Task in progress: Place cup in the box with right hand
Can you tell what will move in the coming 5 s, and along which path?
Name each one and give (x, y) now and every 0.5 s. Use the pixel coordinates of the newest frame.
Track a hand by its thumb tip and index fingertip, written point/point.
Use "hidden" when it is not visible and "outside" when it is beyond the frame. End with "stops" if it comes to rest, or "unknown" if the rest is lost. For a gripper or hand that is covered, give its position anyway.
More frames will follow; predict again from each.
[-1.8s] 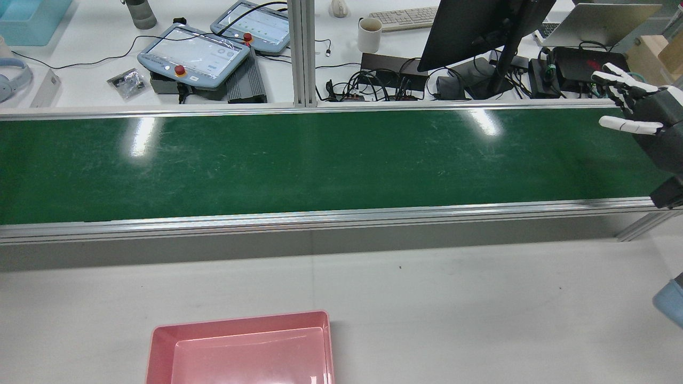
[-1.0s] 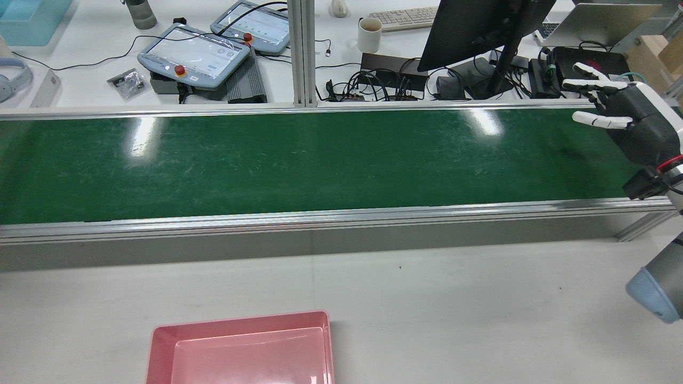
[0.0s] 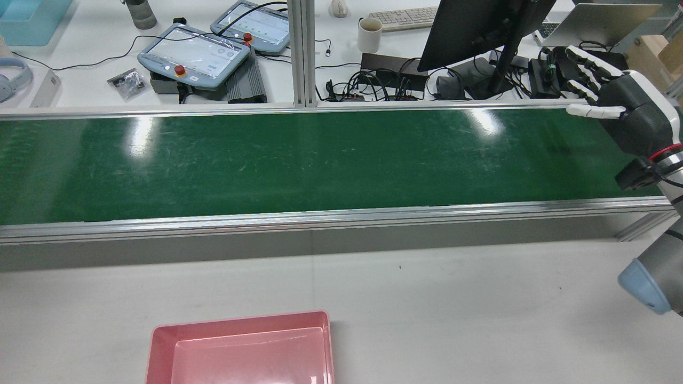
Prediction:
blue plastic cup: hidden hidden (1, 149) (10, 147) (36, 146) (65, 145) (93, 144) (120, 143) (148, 142) (177, 142) (205, 141)
five-fingered robot hand: (567, 108)/(569, 81) (572, 108)/(572, 88) (577, 105)/(575, 84) (579, 109)/(570, 83) (576, 110)/(565, 85) (580, 117)/(562, 84) (585, 124)/(558, 82) stops

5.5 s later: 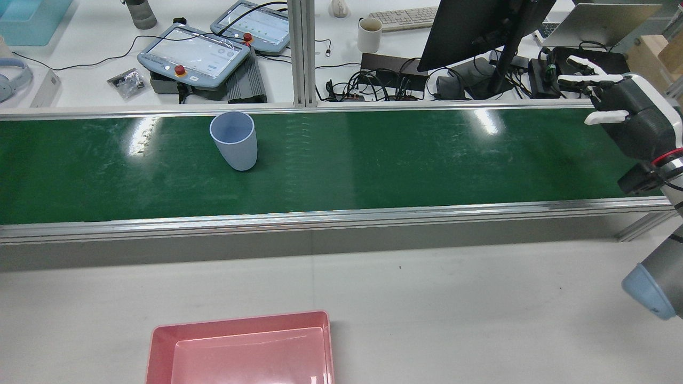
blue plastic cup: (235, 140) (263, 139) (291, 138) (318, 137) (346, 137) (373, 136) (399, 135) (425, 134) (450, 134) (474, 133) (499, 133)
five-fingered robot hand: (586, 123)/(558, 78) (585, 123)/(558, 78) (576, 128)/(554, 74) (560, 133)/(540, 71) (554, 134)/(534, 77) (557, 125)/(549, 89) (547, 135)/(536, 90) (542, 141)/(528, 90) (529, 146)/(515, 95) (519, 150)/(506, 100) (515, 153)/(500, 103)

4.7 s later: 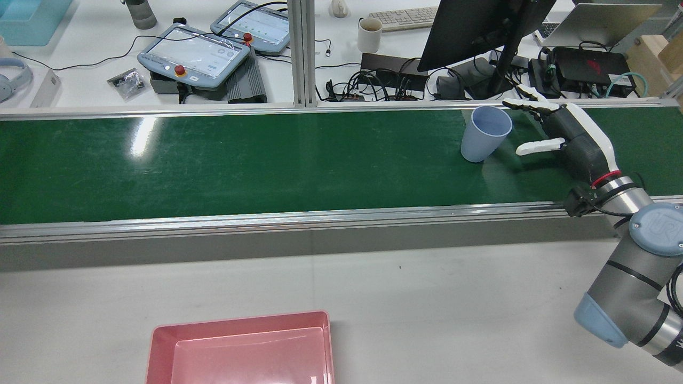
blue plastic cup: (486, 133) (510, 132) (525, 131) (504, 138) (455, 157) (405, 176) (369, 222) (340, 278) (310, 335) (300, 364) (298, 381)
five-fingered robot hand: (516, 151)/(503, 101) (514, 154)/(498, 104) (509, 152)/(499, 106) (481, 159)/(475, 116) (432, 183)/(419, 136) (383, 206)/(364, 157) (357, 253)/(325, 203) (340, 310)/(293, 259) (323, 366)/(261, 316) (307, 383)/(248, 315) (291, 383)/(245, 289)

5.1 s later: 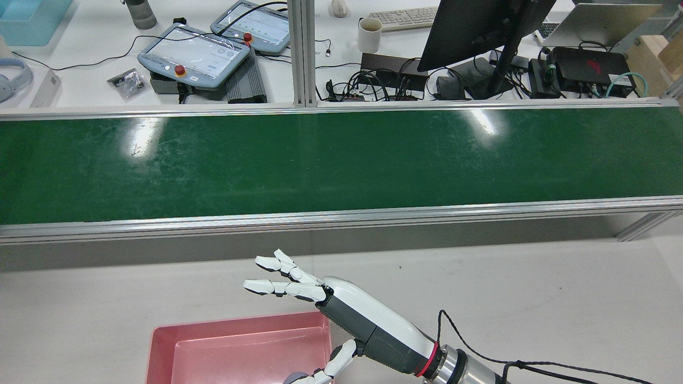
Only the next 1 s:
blue plastic cup: (298, 383) (283, 383) (277, 383)
five-fingered robot hand: (288, 383)/(244, 285) (378, 253)/(356, 201) (484, 145)/(472, 120)

